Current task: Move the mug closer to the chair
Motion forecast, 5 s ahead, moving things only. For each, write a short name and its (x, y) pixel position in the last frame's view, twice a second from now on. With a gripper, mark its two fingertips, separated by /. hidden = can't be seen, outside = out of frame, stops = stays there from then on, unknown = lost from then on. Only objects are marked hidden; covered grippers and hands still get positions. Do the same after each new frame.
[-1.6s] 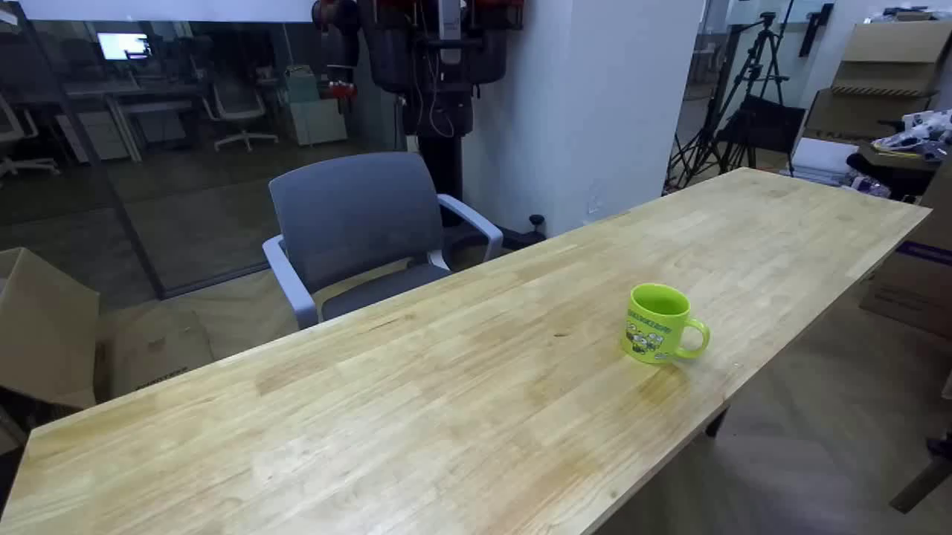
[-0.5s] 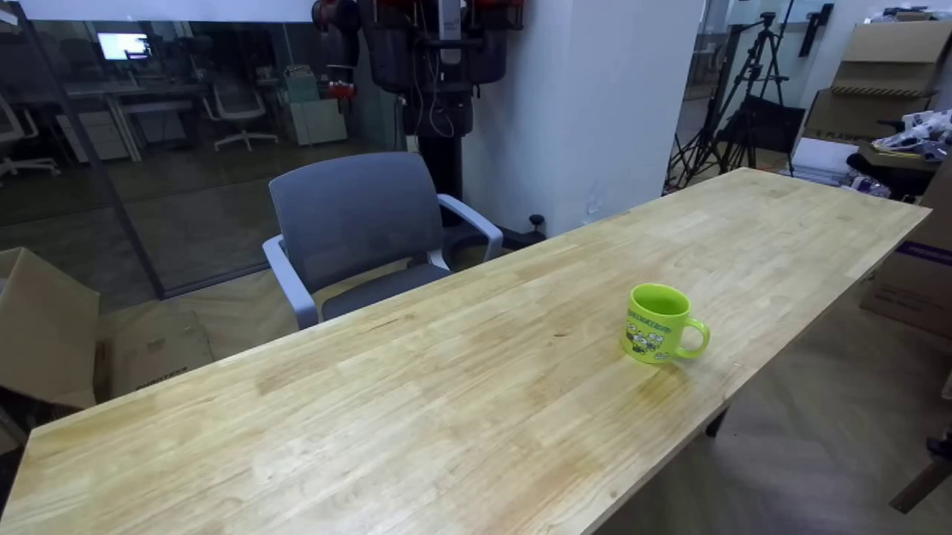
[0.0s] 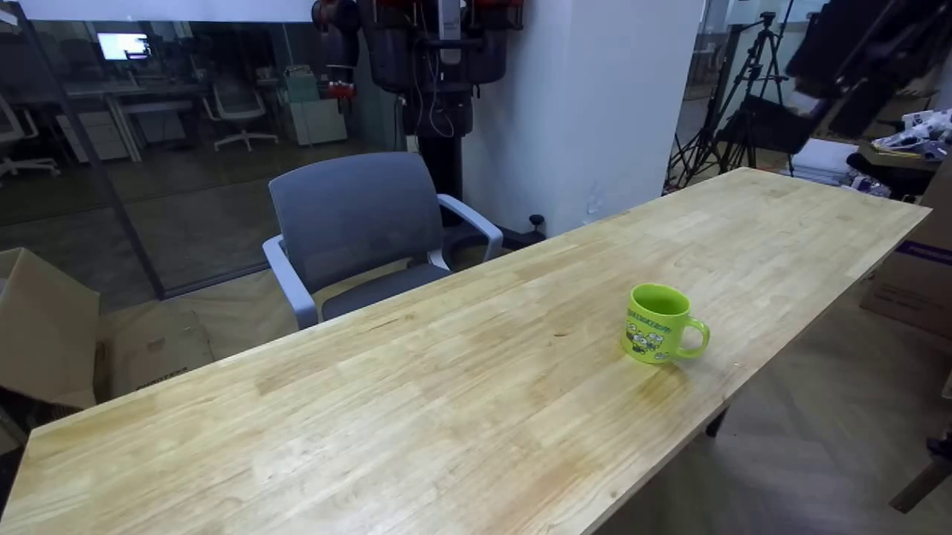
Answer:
gripper: (840, 130)/(783, 144) (826, 196)/(775, 206) (815, 197)/(763, 205) (770, 197)/(722, 202) (719, 234)/(680, 240) (723, 237)/(684, 250) (689, 258)/(651, 280) (666, 279)/(627, 298) (677, 297)/(637, 314) (690, 310)/(654, 326) (691, 307)/(656, 324)

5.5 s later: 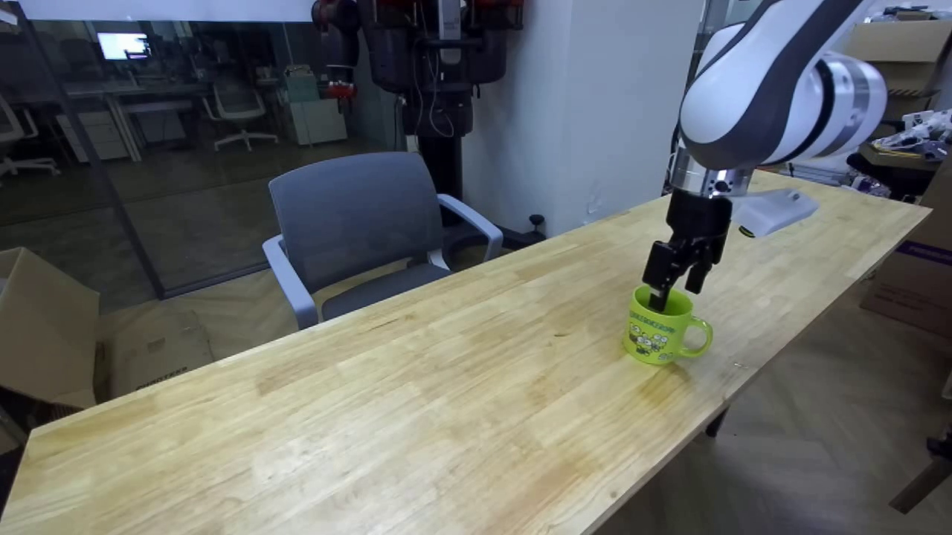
gripper: (691, 291)/(658, 308) (690, 289)/(657, 306) (666, 279)/(632, 294) (643, 288)/(604, 299) (640, 293)/(595, 299) (652, 311)/(603, 313) (654, 319)/(627, 319) (645, 319)/(639, 319) (657, 323)/(642, 324) stops

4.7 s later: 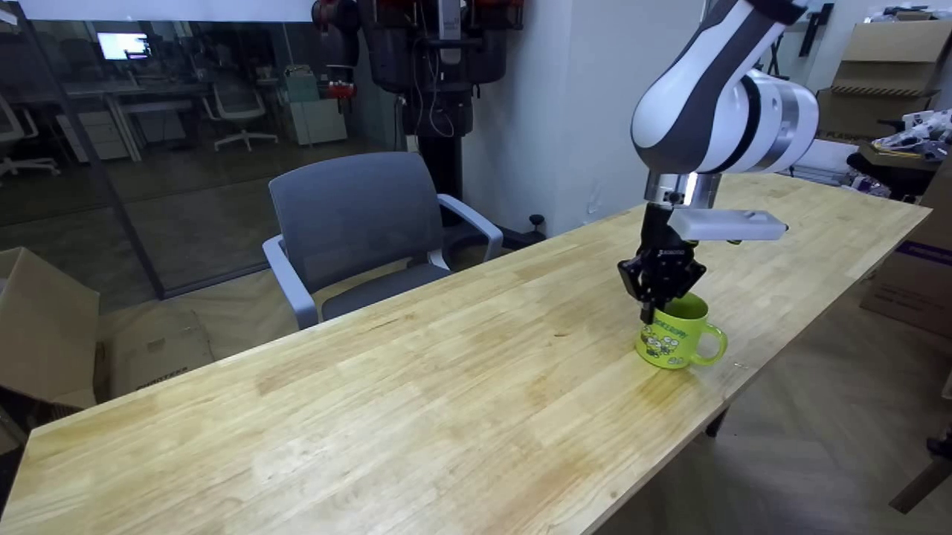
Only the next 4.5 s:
green printed mug: (678, 331) (679, 331) (683, 320) (681, 280) (653, 263) (614, 260) (605, 263) stops
gripper: (654, 322)/(648, 322) (654, 322)/(648, 322) (663, 307)/(657, 308) (663, 268)/(658, 268) (636, 254)/(631, 255) (596, 252)/(591, 253) (589, 255)/(584, 256) (587, 255)/(581, 256) (594, 240)/(568, 246) (598, 231)/(559, 239)

